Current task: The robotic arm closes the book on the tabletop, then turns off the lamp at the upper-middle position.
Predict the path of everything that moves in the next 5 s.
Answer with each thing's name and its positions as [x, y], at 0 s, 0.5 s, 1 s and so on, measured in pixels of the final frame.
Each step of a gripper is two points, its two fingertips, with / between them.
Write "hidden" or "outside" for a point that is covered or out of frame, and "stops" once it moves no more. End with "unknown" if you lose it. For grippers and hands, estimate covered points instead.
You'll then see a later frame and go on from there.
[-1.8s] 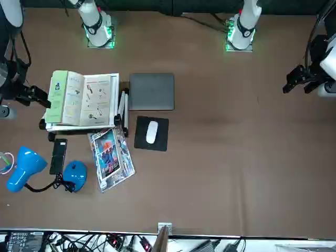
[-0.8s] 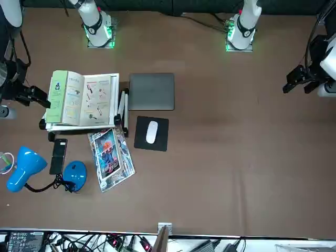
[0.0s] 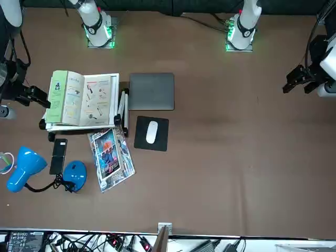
left gripper: [51, 103]/[50, 107] [49, 104]/[48, 108] [36, 100]/[35, 103] [24, 95]/[23, 99] [20, 94]/[19, 97] [20, 93]/[19, 97] [20, 93]/[19, 97] [19, 93]/[18, 97] [22, 92]/[20, 96] [26, 94]/[25, 98] [31, 96]/[30, 99]

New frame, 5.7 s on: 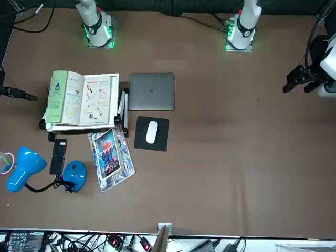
left gripper: [37, 97]/[36, 101] [40, 97]/[39, 101] [42, 97]/[41, 101] [46, 98]/[45, 102] [49, 99]/[48, 103] [55, 101]/[54, 105] [58, 103]/[57, 107] [59, 103]/[58, 107] [58, 103]/[57, 106] [59, 102]/[58, 106] [61, 102]/[60, 106]

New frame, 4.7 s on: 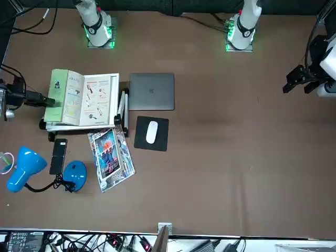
book with colorful cover: [78, 98] [80, 97] [81, 96] [83, 96] [91, 97] [95, 99] stops
left gripper: [59, 102]/[58, 106] [63, 102]/[62, 106] [67, 102]/[65, 106] [70, 102]/[69, 106] [84, 107]/[83, 110] [95, 111]/[95, 114] [104, 113]/[103, 116] [112, 114]/[112, 117] [117, 112]/[116, 115] [120, 109]/[119, 113] [115, 108]/[114, 112]

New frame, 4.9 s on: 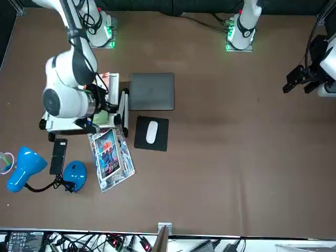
left gripper: [119, 108]/[118, 111] [101, 114]/[100, 118] [91, 125]/[90, 129] [84, 135]/[82, 139] [83, 139]/[81, 144] [84, 142]/[82, 146] [85, 143]/[82, 147] [86, 143]/[83, 147] [87, 147]/[84, 150] [87, 153]/[84, 155] [83, 157]/[81, 160]

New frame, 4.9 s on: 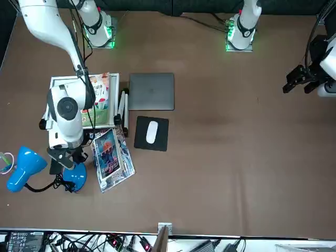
left gripper: [84, 157]/[81, 160] [81, 159]/[78, 162] [80, 161]/[78, 163] [79, 161]/[77, 163] [79, 162]/[76, 164] [78, 163]/[76, 165] [78, 164]/[75, 166] stops

